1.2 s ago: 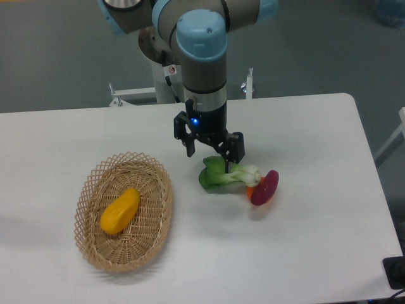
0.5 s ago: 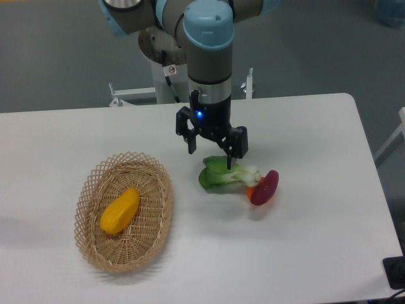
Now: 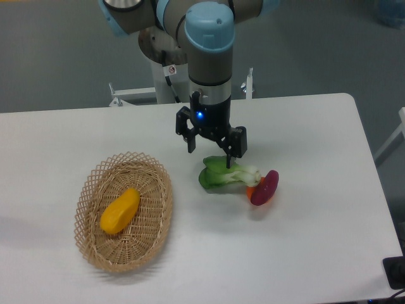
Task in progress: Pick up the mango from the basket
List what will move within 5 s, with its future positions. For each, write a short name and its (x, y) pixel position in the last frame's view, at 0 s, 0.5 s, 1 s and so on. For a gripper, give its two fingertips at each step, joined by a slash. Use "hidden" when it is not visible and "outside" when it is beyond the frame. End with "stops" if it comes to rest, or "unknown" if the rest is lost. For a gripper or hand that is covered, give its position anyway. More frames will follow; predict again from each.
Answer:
yellow mango: (120, 211) (120, 211) (120, 211) (120, 211) (120, 211) (120, 211) (120, 211) (122, 212) (127, 217) (132, 221) (182, 212)
gripper: (229, 165)/(194, 151) (224, 165)/(189, 152) (220, 167)/(183, 156) (195, 183)/(159, 172) (164, 205)/(130, 193) (138, 212)/(106, 199) (136, 214)/(106, 201) (132, 215)/(110, 206) (128, 215)/(115, 209) (127, 221)/(113, 215) (187, 215)/(170, 211)

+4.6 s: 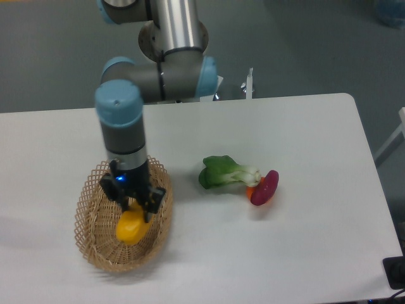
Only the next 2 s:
yellow mango: (134, 222) (196, 209) (235, 201) (239, 199) (239, 198)
gripper: (139, 220)/(124, 215) (223, 207)/(206, 202) (250, 199)/(234, 193) stops

